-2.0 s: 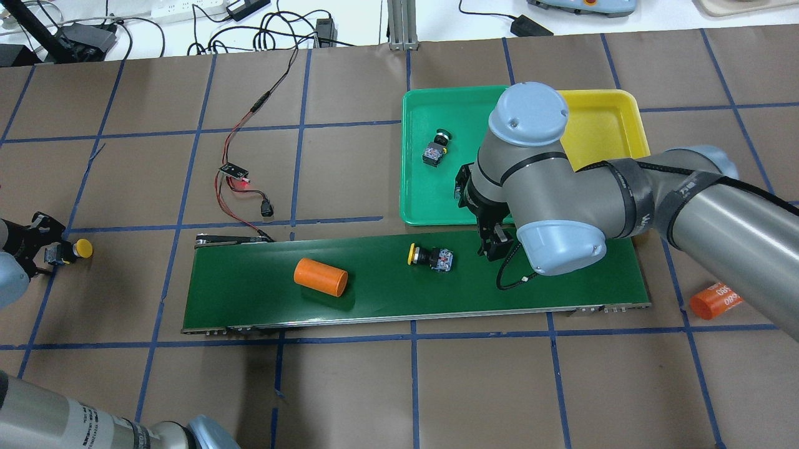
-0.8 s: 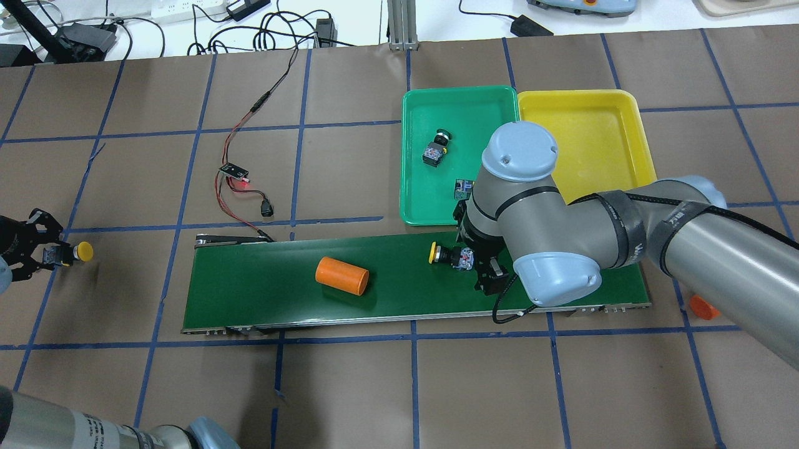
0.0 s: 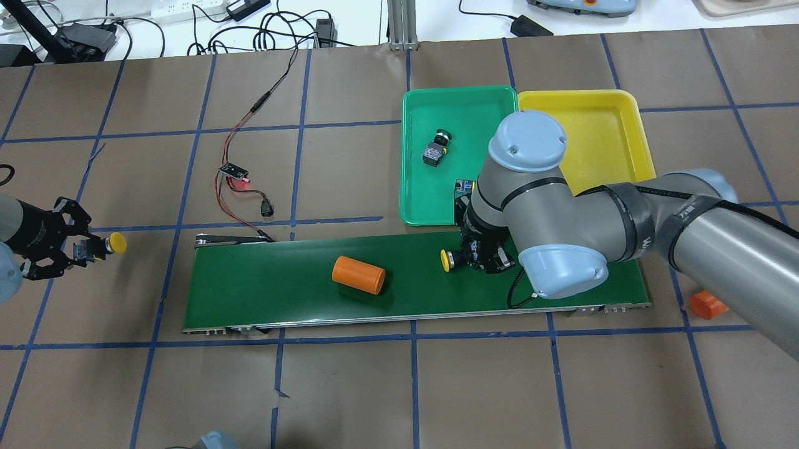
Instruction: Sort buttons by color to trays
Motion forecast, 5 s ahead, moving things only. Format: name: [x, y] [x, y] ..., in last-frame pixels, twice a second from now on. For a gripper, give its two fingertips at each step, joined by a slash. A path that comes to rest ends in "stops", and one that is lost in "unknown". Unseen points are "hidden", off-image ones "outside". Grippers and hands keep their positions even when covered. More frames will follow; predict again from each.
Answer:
yellow push button: [464, 258] [519, 208] [575, 176] stops
yellow push button: [100, 247] [170, 250] [249, 266] [274, 283] [285, 283] [296, 283] [306, 283] [317, 282] [328, 281] [338, 281] [349, 279]
plain orange cylinder: [358, 274] [369, 274] [381, 273] [391, 273] [402, 272] [412, 272] [424, 271] [435, 270] [445, 270] [456, 269] [466, 268]
robot's left gripper: [86, 263]/[98, 240] [152, 264]/[166, 241] [229, 282]/[241, 258] [248, 301]/[264, 266] [231, 266]/[253, 218] [210, 227]/[244, 179] [195, 214]/[252, 185] [165, 185]/[228, 174] [151, 169]/[218, 159] [141, 162]/[208, 149] [121, 152]/[190, 138]
robot's right gripper: [467, 243]/[479, 263] [513, 196]/[529, 215] [571, 165]/[588, 181] [570, 147]/[596, 171] [563, 136]/[604, 171] [547, 159]/[597, 200] [545, 185]/[603, 224] [549, 187]/[609, 225] stops

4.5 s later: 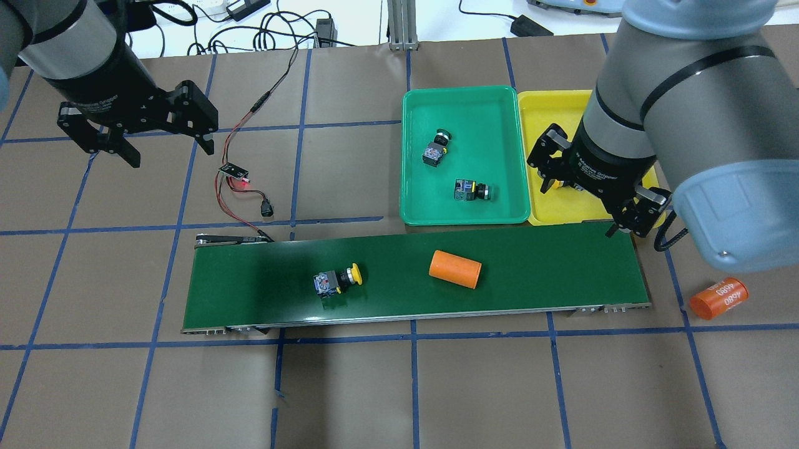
yellow push button: [338, 281] [349, 279] [359, 279] [370, 278] [380, 278] [390, 277] [400, 277] [411, 276] [420, 276] [430, 275] [441, 274]
plain orange cylinder: [456, 269] [466, 268] [477, 268] [488, 267] [499, 266] [509, 266] [519, 265] [529, 264] [539, 264] hidden hidden
robot's left gripper: [141, 162]/[209, 149] [121, 152]/[190, 138] [124, 135]/[192, 119] [168, 133]/[235, 118] [173, 132]/[240, 119] [173, 134]/[240, 120] [172, 127]/[239, 113] stops
robot's right gripper: [549, 189]/[608, 229] [549, 188]/[607, 229] [534, 193]/[588, 237] [519, 203]/[571, 248] [518, 207]/[571, 251] [519, 213]/[571, 258] [518, 214]/[569, 258] [513, 222]/[563, 266] [492, 238]/[536, 286] [478, 241]/[515, 290] [465, 238]/[494, 285]

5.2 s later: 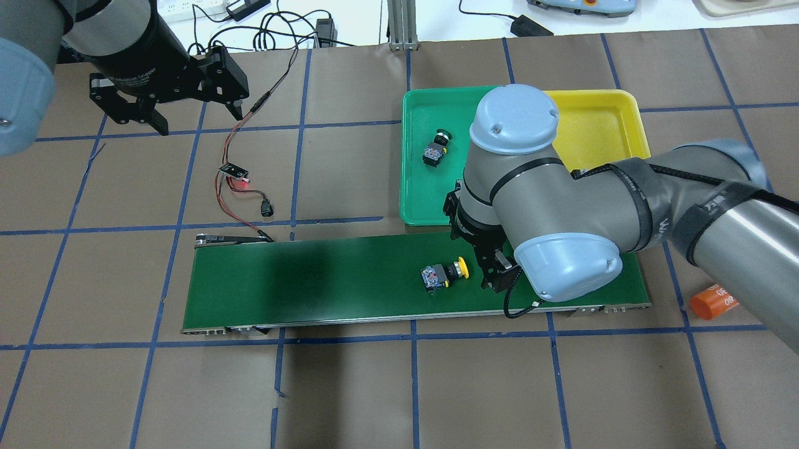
yellow push button: [444, 273] [455, 273] [465, 273] [475, 272] [483, 266] [502, 218] [525, 177] [547, 145] [550, 150] [551, 156] [552, 157]
plain orange cylinder: hidden [581, 264] [587, 264] [597, 263] [607, 262] [616, 260] [626, 259] [636, 258] [663, 265] [689, 272] [701, 279]
orange cylinder with white print: [719, 298] [719, 298] [719, 298] [719, 298] [719, 298] [719, 298] [719, 298] [719, 298] hidden hidden [748, 331]
robot's right gripper: [459, 238]/[486, 283] [456, 246]/[481, 288] [457, 257]/[481, 299] [458, 262]/[482, 302] [465, 268]/[476, 287] [483, 224]/[495, 242] [517, 158]/[532, 172] [534, 146]/[549, 159] [542, 142]/[558, 154] [539, 124]/[571, 150] [550, 131]/[597, 156]

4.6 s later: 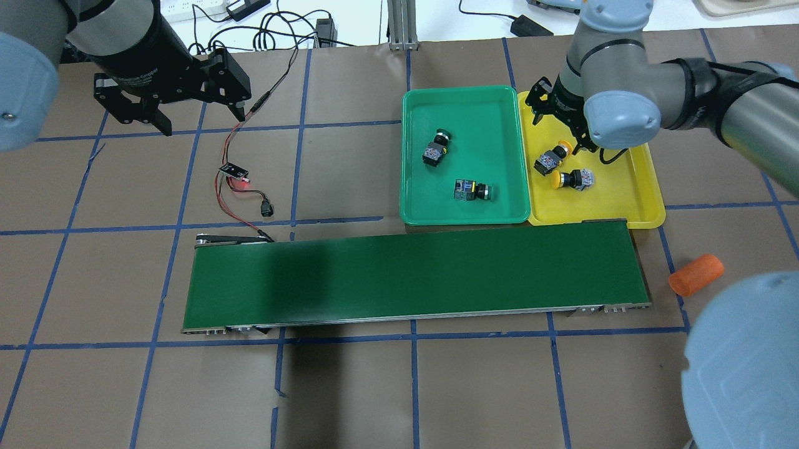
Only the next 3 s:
robot's left gripper: [173, 129]/[239, 116] [171, 142]/[239, 129] [165, 151]/[234, 138] [168, 147]/[237, 133] [169, 142]/[237, 128] stops
robot's right gripper: [540, 122]/[576, 150] [552, 139]/[604, 164] [540, 189]/[609, 210] [545, 200]/[620, 205] [561, 192]/[636, 199] [567, 189]/[642, 197] [567, 189]/[642, 196]

